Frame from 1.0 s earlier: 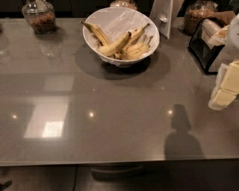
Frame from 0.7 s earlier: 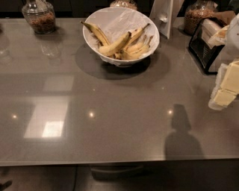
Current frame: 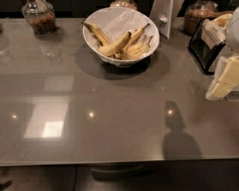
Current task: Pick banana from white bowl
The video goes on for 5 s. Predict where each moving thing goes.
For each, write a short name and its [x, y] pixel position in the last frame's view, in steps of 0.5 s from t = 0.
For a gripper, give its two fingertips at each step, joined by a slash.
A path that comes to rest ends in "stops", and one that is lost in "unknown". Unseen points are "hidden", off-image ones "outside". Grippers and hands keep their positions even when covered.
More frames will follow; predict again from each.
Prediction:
robot gripper: [207, 27]/[209, 97] [187, 8]/[193, 78] [181, 0]/[187, 65] [173, 0]/[180, 57] [165, 0]/[173, 49] [154, 0]/[164, 37] [137, 0]/[150, 19] [128, 0]/[142, 17] [124, 0]/[139, 22] [124, 7]/[139, 29] [124, 14]/[137, 33]

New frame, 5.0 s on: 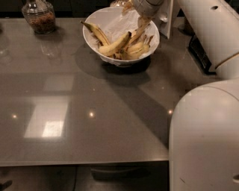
yellow banana with brown streaks: [134, 38] [134, 38] [133, 38] [133, 38] [132, 38] [132, 38] [131, 39] [129, 38] [128, 36] [128, 29] [130, 21]
robot gripper: [124, 14]/[137, 33] [123, 19]/[136, 36] [122, 24]/[135, 40] [122, 28]/[134, 42] [120, 29]/[133, 44] [120, 31]/[133, 45] [121, 33]/[132, 45] [124, 33]/[132, 43] [127, 29]/[134, 38] [131, 20]/[138, 31] [134, 10]/[139, 23]

